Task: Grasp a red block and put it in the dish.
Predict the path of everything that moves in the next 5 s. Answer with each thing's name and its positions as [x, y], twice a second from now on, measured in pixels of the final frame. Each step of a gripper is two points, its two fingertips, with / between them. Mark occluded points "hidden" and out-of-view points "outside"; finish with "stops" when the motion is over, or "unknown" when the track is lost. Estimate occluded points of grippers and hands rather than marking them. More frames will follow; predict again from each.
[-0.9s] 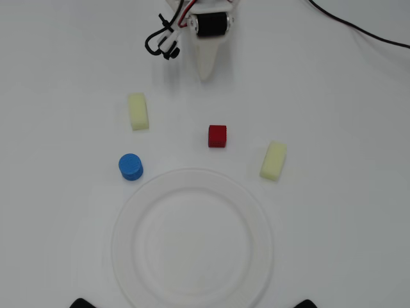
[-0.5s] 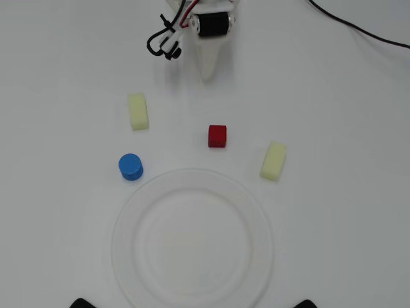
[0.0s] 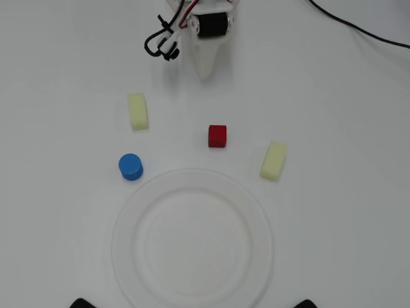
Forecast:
red block: [217, 136] [217, 136] [217, 136] [217, 136] [216, 135] [208, 155] [194, 191] [187, 218] [191, 232] stops
white robot gripper: [203, 80]/[202, 76] [221, 49]/[219, 44] [227, 119]/[221, 95] [223, 152]/[217, 122] [217, 149]/[215, 128] [209, 166]/[207, 151] [196, 203]/[194, 188] [192, 225]/[190, 209] [203, 225]/[198, 207] [214, 120]/[196, 111] [208, 87]/[196, 82]

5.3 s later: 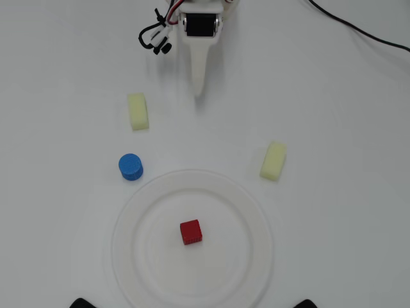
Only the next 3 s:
white robot gripper: [198, 96]/[197, 91] [202, 78]/[202, 75] stops

